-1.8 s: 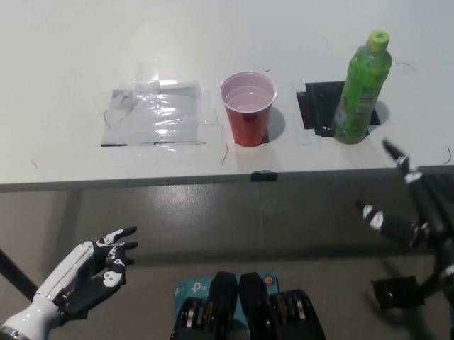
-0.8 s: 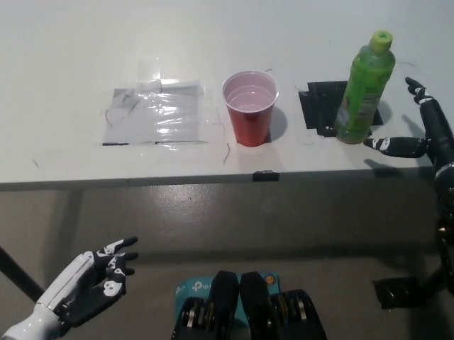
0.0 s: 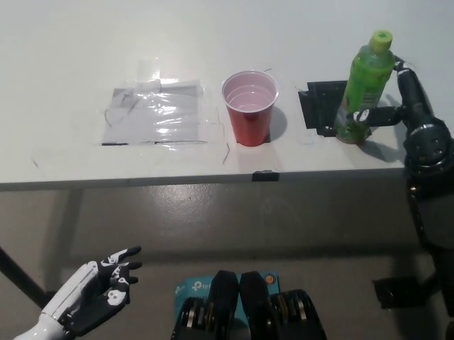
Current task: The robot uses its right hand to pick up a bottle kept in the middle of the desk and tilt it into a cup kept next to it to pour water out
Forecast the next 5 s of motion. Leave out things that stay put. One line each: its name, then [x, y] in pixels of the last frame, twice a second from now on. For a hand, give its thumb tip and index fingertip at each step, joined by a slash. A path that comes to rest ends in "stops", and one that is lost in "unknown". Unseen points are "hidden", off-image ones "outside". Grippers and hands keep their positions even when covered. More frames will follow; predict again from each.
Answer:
green plastic bottle: [365, 91] [361, 89] [370, 86] [391, 82] [404, 41] [405, 29] [376, 67] [332, 91] [327, 89] [335, 66] [325, 55]
left robot hand: [125, 267]/[141, 248] [129, 269]/[145, 250] [133, 272]/[150, 253] [136, 274]/[153, 257] [137, 272]/[154, 255] [136, 269]/[154, 251] [136, 265]/[155, 249] [137, 264]/[155, 248] [134, 263]/[152, 246] stops
right robot hand: [348, 117]/[389, 55] [335, 122]/[375, 72] [341, 110]/[383, 83] [362, 85]/[401, 89] [375, 45]/[420, 43] [381, 44]/[424, 24] [361, 97]/[393, 58] [325, 122]/[348, 80] [330, 116]/[344, 74] [354, 94]/[354, 47] [353, 76]/[343, 32]

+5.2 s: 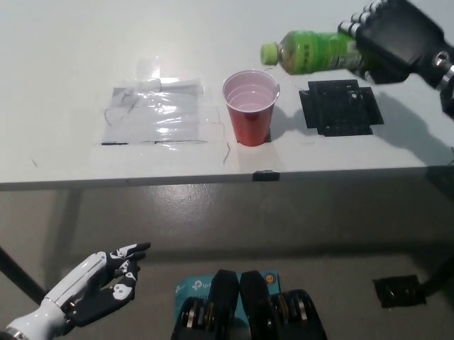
green plastic bottle: [322, 52] [316, 39] [305, 43] [307, 54] [300, 65] [296, 74] [334, 71] [320, 92] [307, 102] [310, 128] [281, 159]
left robot hand: [133, 261]/[150, 244] [133, 261]/[151, 244] [132, 260]/[149, 243] [132, 261]/[149, 244] [133, 266]/[150, 250] [136, 273]/[153, 257] [136, 277]/[154, 261] stops
right robot hand: [351, 69]/[339, 29] [349, 44]/[332, 9] [341, 35]/[319, 9] [342, 51]/[322, 21] [323, 82]/[319, 43] [291, 102]/[314, 65] [311, 93]/[348, 69] [297, 111]/[335, 90] [289, 123]/[323, 96] [308, 142]/[345, 99] [316, 138]/[352, 96]

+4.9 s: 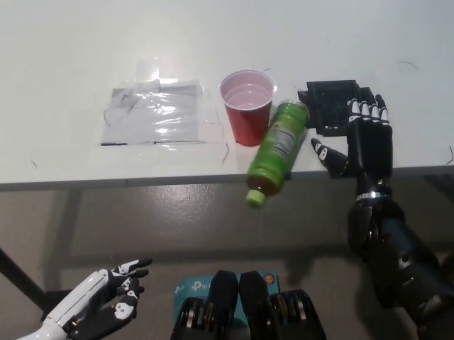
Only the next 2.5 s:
green plastic bottle: [277, 152] [297, 187] [325, 229] [371, 220] [372, 222] [373, 218]
left robot hand: [135, 278]/[152, 261] [135, 283]/[152, 265] [135, 285]/[152, 267] [127, 280]/[144, 261] [122, 276]/[140, 257] [123, 266]/[140, 246]
right robot hand: [313, 140]/[350, 101] [331, 133]/[358, 74] [355, 144]/[374, 89] [338, 196]/[357, 147] [323, 200]/[340, 151] [319, 193]/[331, 146]

